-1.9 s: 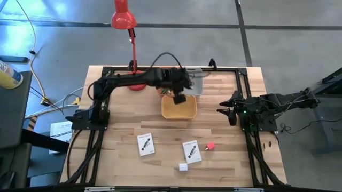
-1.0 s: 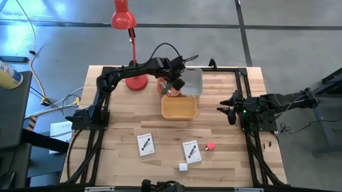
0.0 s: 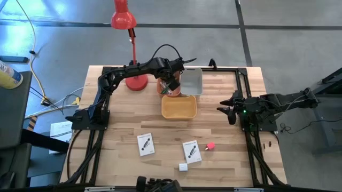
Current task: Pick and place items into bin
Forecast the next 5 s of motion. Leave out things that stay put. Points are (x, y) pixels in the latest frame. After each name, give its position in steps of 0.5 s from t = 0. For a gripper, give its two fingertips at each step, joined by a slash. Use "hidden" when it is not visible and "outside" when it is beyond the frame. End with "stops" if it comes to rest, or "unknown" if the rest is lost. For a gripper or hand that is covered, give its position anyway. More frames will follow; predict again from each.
robot's left gripper: (167, 76)/(168, 78) (170, 78)/(172, 83) (171, 101)/(168, 106) (175, 134)/(171, 139) (169, 141)/(166, 146) (158, 133)/(156, 138) (151, 133)/(148, 138) (147, 133)/(146, 138) stops
robot's right gripper: (217, 109)/(219, 103) (217, 109)/(219, 104) (218, 111)/(219, 106) (218, 113)/(219, 108) (223, 129)/(221, 124) (218, 144)/(215, 138) (213, 150)/(210, 144) (211, 151)/(208, 144) stops

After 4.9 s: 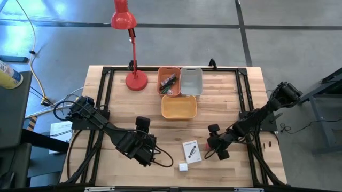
pink plug adapter: (209, 146) (209, 145) (209, 145) (210, 144) (209, 136) (206, 118) (204, 103) (195, 101) (190, 102) (192, 96) (189, 80)
robot's right gripper: (210, 150)/(208, 143) (209, 148)/(207, 143) (209, 148)/(207, 143) (209, 148)/(207, 143) (209, 142)/(208, 136) (204, 120)/(204, 114) (201, 105)/(202, 99) (193, 103)/(194, 98) (188, 105)/(189, 100) (189, 98)/(190, 93) (188, 76)/(191, 72)

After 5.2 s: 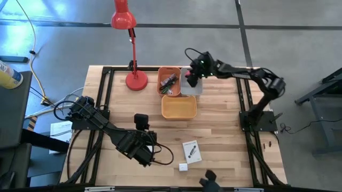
pink plug adapter: (188, 74) hidden hidden (188, 84) stops
robot's left gripper: (149, 126)/(149, 131) (149, 124)/(149, 130) (149, 124)/(150, 130) (150, 124)/(150, 130) (162, 137)/(161, 143) (171, 149)/(168, 154) (171, 161)/(168, 167) (175, 151)/(174, 157) (176, 163)/(174, 169) (178, 164)/(177, 170) (182, 164)/(181, 170)
robot's right gripper: (186, 76)/(188, 72) (191, 77)/(194, 74) (191, 78)/(195, 73) (191, 82)/(192, 75) (204, 113)/(202, 105) (206, 137)/(203, 128) (196, 154)/(195, 146) (196, 154)/(199, 148) (202, 160)/(203, 153) stops

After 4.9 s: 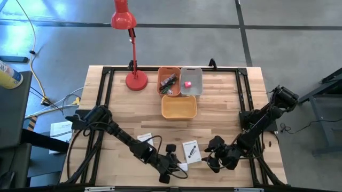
white charger cube: (183, 167) (183, 167) (183, 167) (183, 167) (183, 167) (183, 167) (183, 167) hidden hidden hidden (192, 92)
robot's left gripper: (181, 164)/(180, 170) (176, 168)/(174, 173) (170, 165)/(169, 170) (168, 160)/(167, 165) (167, 158)/(166, 163) (167, 157)/(166, 163) (167, 157)/(166, 163) (162, 154)/(162, 159) (161, 153)/(161, 158) (167, 153)/(167, 159) (168, 153)/(169, 159)
robot's right gripper: (202, 159)/(204, 152) (197, 168)/(195, 159) (186, 171)/(183, 162) (184, 171)/(183, 162) (184, 174)/(181, 165) (183, 174)/(181, 165) (183, 173)/(181, 166) (184, 169)/(183, 161) (190, 154)/(190, 146) (194, 122)/(195, 115) (192, 96)/(194, 89)

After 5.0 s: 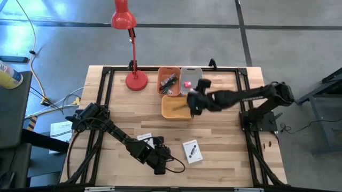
white charger cube: (192, 92) hidden hidden hidden hidden (192, 81) stops
robot's left gripper: (168, 153)/(169, 159) (169, 151)/(170, 157) (170, 150)/(170, 156) (170, 149)/(171, 155) (170, 149)/(171, 155) (171, 150)/(171, 155) (177, 152)/(177, 158) (179, 152)/(180, 158) (182, 154)/(182, 160) (185, 157)/(186, 162) (184, 156)/(185, 161)
robot's right gripper: (192, 96)/(194, 89) (192, 78)/(194, 72) (189, 81)/(191, 76) (191, 81)/(194, 75) (188, 83)/(190, 77) (188, 83)/(191, 76) (200, 97)/(202, 90) (209, 132)/(211, 127) (207, 138)/(209, 136) (205, 146)/(208, 144) (202, 150)/(206, 148)

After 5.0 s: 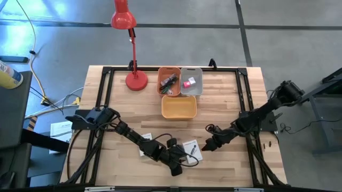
robot's right gripper: (202, 150)/(206, 148) (198, 153)/(202, 150) (194, 154)/(198, 152) (194, 154)/(198, 151) (194, 154)/(198, 151) (194, 154)/(198, 151) (194, 154)/(198, 151) (194, 155)/(198, 152) (193, 154)/(195, 151) stops

